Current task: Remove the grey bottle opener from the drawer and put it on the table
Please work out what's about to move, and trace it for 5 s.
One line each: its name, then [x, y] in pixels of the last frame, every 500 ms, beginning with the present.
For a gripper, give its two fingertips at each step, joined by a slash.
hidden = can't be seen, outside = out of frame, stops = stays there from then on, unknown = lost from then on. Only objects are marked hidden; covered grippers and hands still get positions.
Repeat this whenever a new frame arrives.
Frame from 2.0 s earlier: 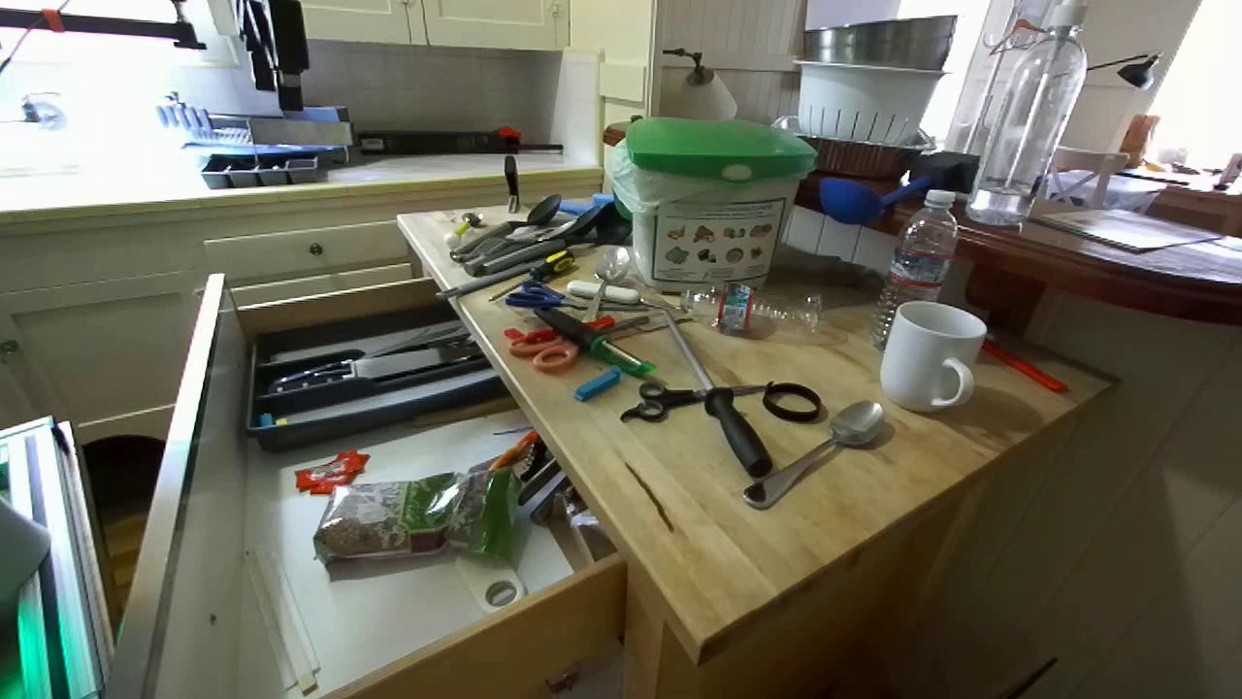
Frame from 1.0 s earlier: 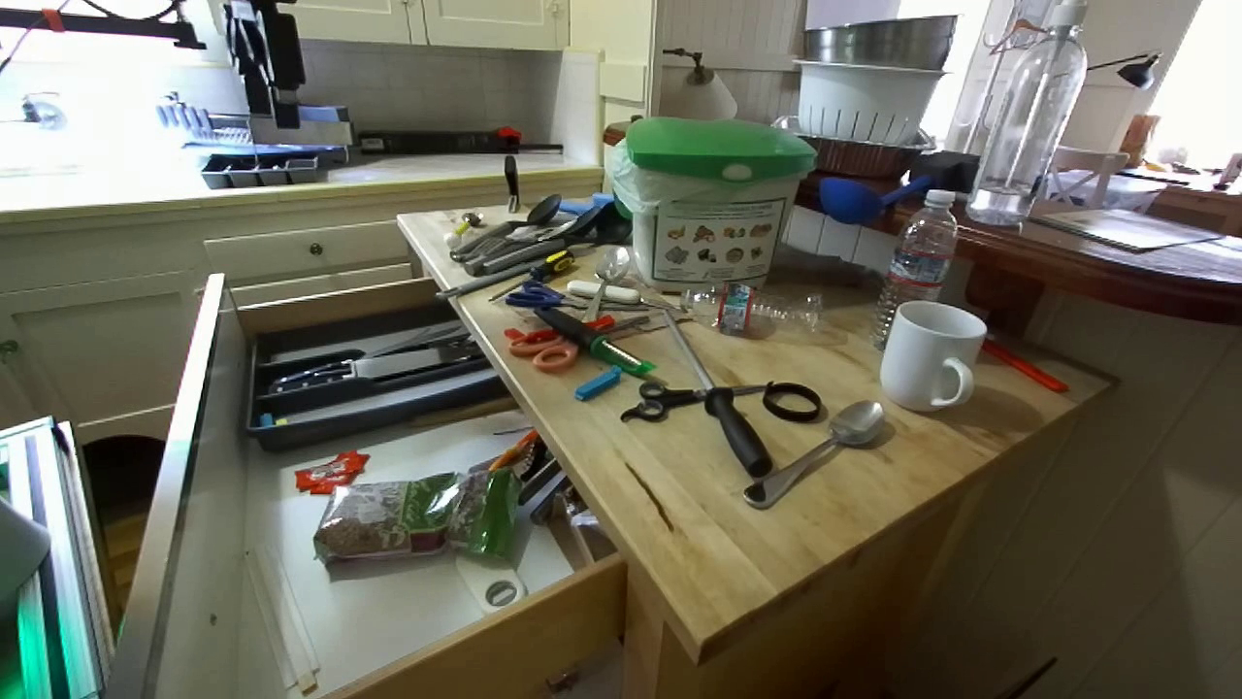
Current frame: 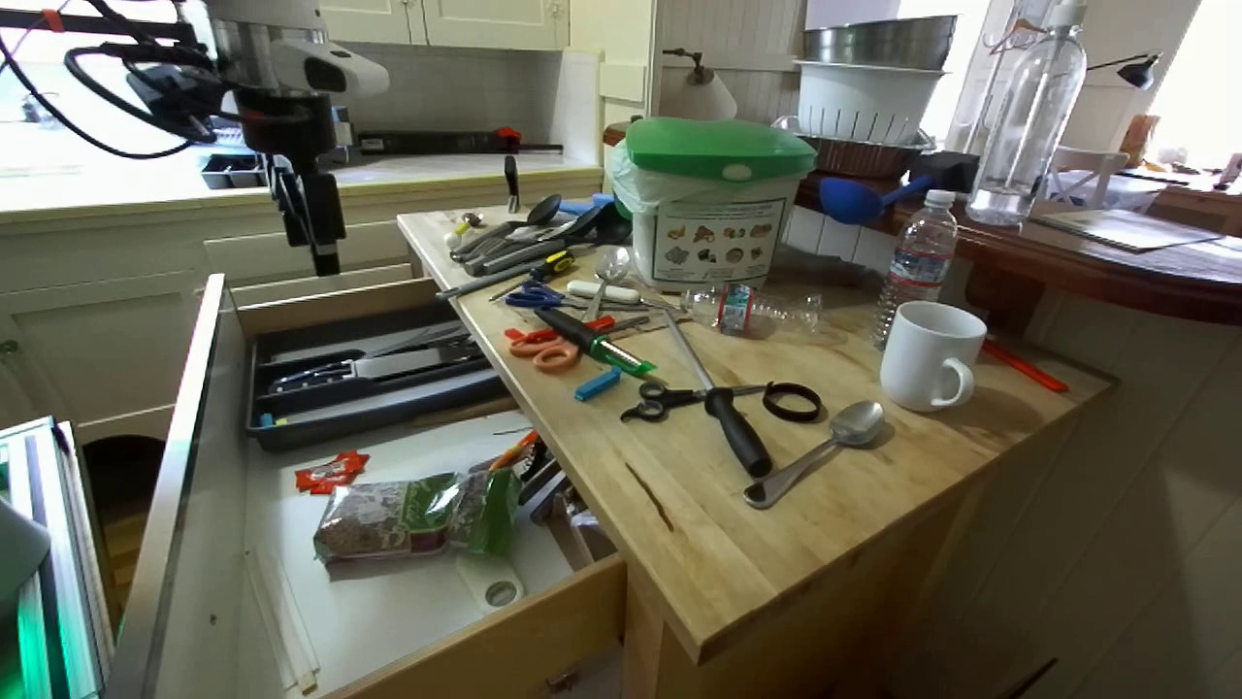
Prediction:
gripper: [330, 275]/[303, 249] [336, 285]/[308, 258] [375, 263]/[349, 256] [394, 284]/[373, 278] [408, 328]/[380, 331] [399, 400]/[367, 400] [400, 423]/[367, 422] [414, 437]/[373, 449] [456, 450]/[413, 468] [469, 463]/[427, 478] [467, 439]/[429, 457]

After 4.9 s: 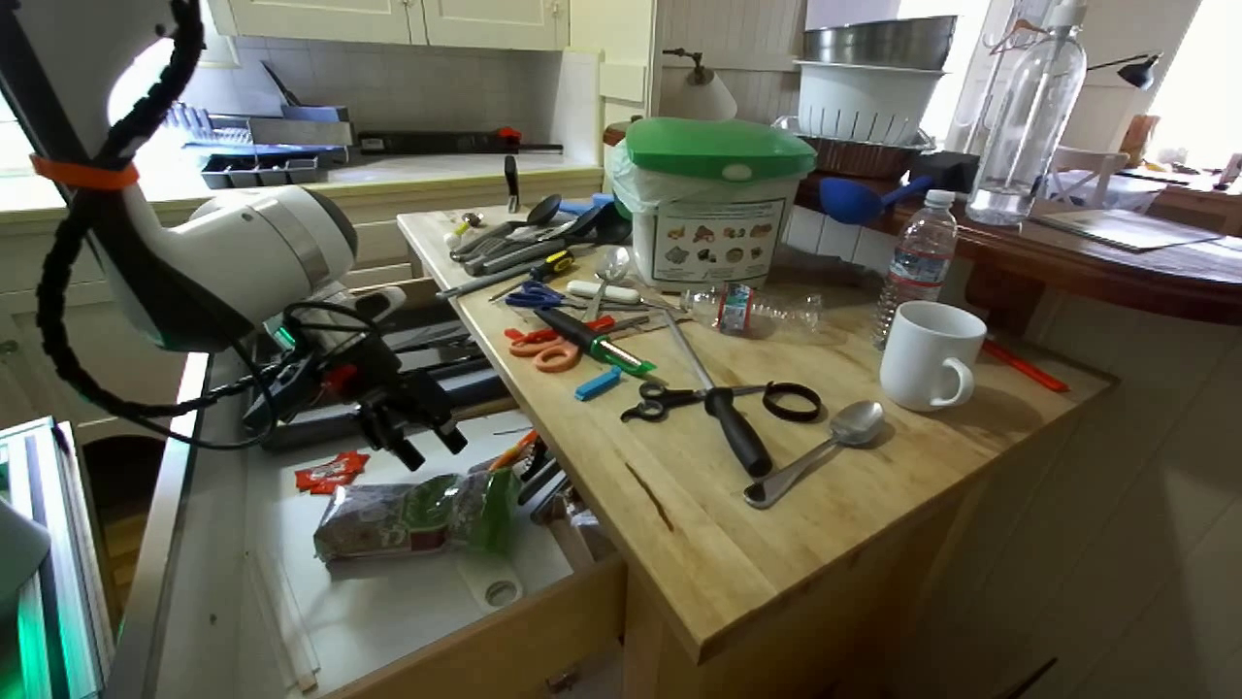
grey metal opener: [545, 476] [545, 476] [545, 476] [545, 476] [545, 476] [545, 476] [547, 476] [549, 476] [539, 473] [500, 469] [455, 470]
green and clear food bag: [417, 516] [417, 516] [417, 516] [416, 518] [415, 518] [415, 518] [415, 520] [415, 522] [405, 525] [355, 532] [314, 551]
orange peeler: [505, 462] [505, 462] [505, 462] [505, 462] [505, 462] [508, 462] [510, 462] [512, 462] [505, 459] [474, 453] [441, 455]
gripper: [463, 448]/[423, 465] [489, 435]/[454, 452] [526, 445]/[491, 460] [517, 469]/[483, 477] [525, 470]/[493, 476] [550, 463]/[517, 469] [560, 476]/[527, 477] [554, 487]/[540, 485] [540, 489]/[532, 487] [473, 487]/[467, 486] [409, 489]/[407, 491]

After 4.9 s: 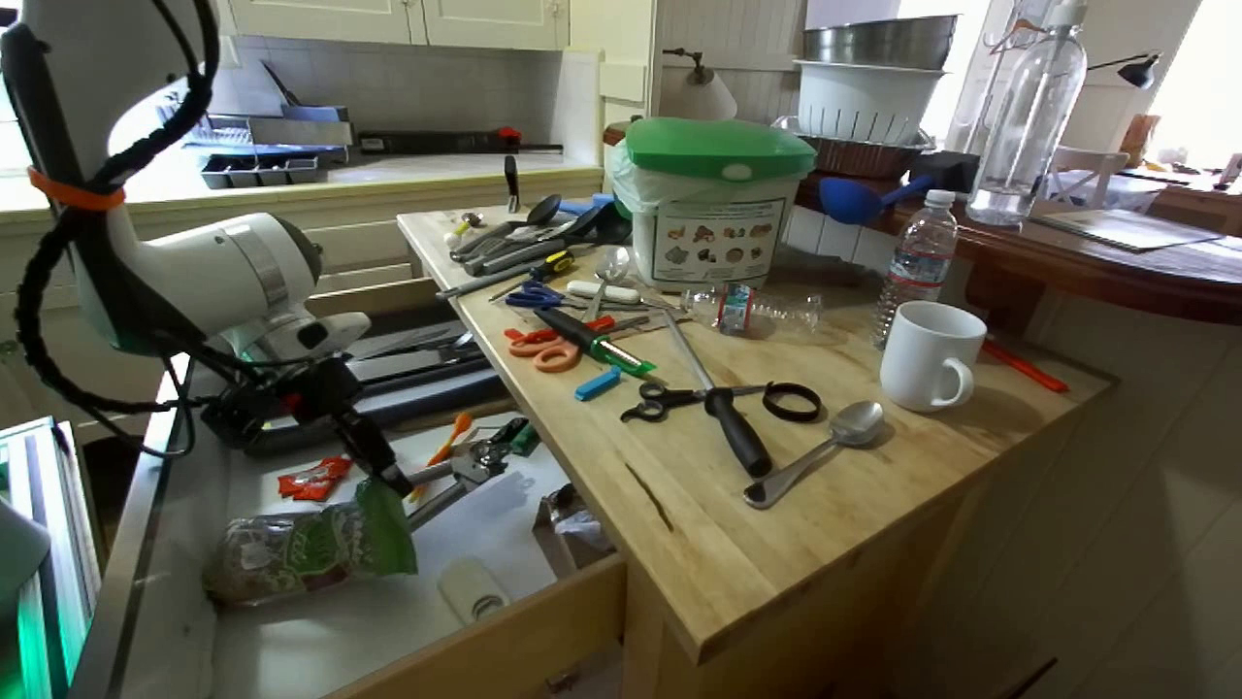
grey metal opener: [454, 474] [464, 443] [455, 430] [435, 425] [416, 420] [368, 434] [297, 400] [282, 365] [351, 311] [426, 256] [498, 208]
green and clear food bag: [312, 548] [327, 572] stops
gripper: [412, 493]/[410, 495] [423, 445]/[422, 449] [414, 435]/[409, 439] [400, 429]/[393, 435] [384, 409]/[377, 415] [322, 416]/[323, 420] [247, 371]/[260, 378] [232, 323]/[247, 333] [292, 297]/[305, 305] [381, 206]/[384, 215] [431, 174]/[431, 182]

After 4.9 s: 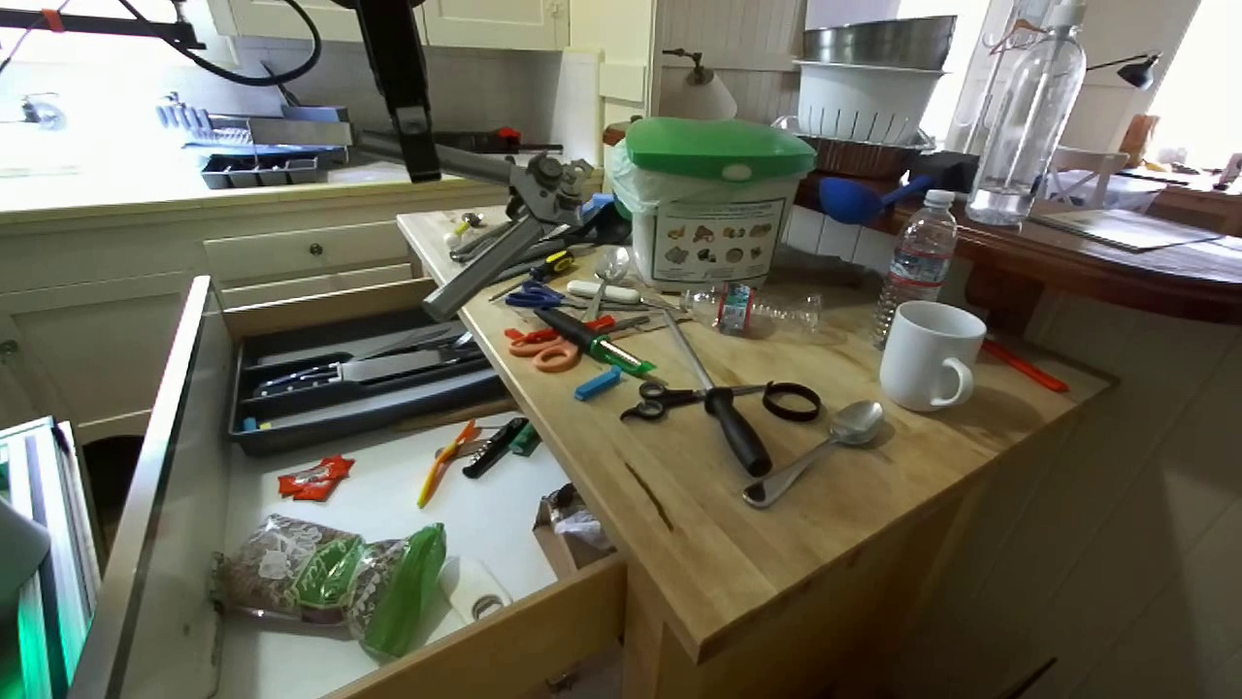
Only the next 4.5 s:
grey metal opener: [491, 208] [541, 206] [590, 205] [638, 208] [662, 255] [698, 276] [723, 283] [722, 309] [725, 317] [727, 326]
gripper: [428, 171]/[429, 179] [440, 176]/[441, 184] [550, 148]/[544, 153] [607, 168]/[597, 166] [635, 234]/[626, 227] [674, 246]/[664, 238] [700, 258]/[692, 249] [703, 281]/[696, 272] [697, 298]/[690, 288] [704, 314]/[697, 302]

